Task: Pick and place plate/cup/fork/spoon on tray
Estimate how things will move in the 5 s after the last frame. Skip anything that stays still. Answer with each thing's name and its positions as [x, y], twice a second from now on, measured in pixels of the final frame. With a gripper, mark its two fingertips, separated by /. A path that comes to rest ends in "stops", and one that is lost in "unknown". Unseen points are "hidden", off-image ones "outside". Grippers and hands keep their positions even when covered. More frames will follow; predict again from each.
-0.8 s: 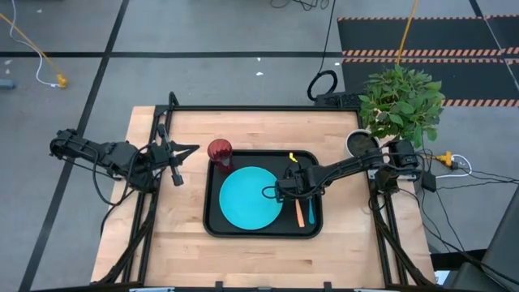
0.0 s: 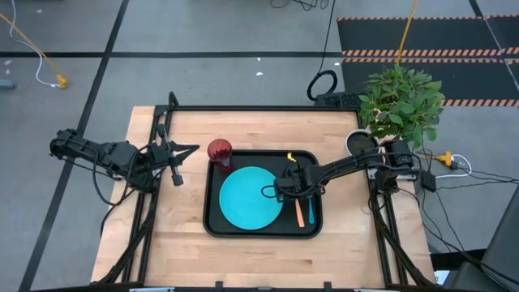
robot's left gripper: [199, 146]/[200, 146] [199, 146]/[200, 147] [199, 146]/[200, 147] [200, 146]/[200, 147] [200, 146]/[200, 147] [200, 146]/[200, 147] [200, 146]/[200, 147] [200, 147]/[200, 147] [200, 147]/[200, 147] [200, 146]/[200, 147] [197, 159]/[197, 160]
robot's right gripper: [291, 196]/[296, 195] [293, 195]/[295, 195] [289, 194]/[291, 194] [288, 189]/[290, 189] [285, 190]/[287, 190] [287, 191]/[288, 192] [285, 191]/[286, 191] [282, 191]/[288, 191] [281, 190]/[287, 190] [285, 196]/[289, 190] [296, 193]/[298, 187]

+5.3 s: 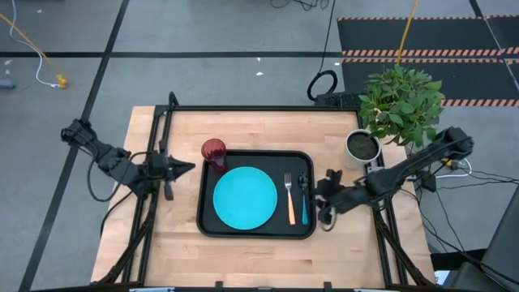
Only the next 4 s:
robot's right gripper: [305, 199]/[307, 193] [310, 191]/[310, 184] [310, 186]/[310, 180] [314, 184]/[314, 178] [317, 184]/[317, 178] [317, 180]/[317, 174] [320, 179]/[320, 173] [321, 180]/[321, 173] [321, 175]/[321, 169]

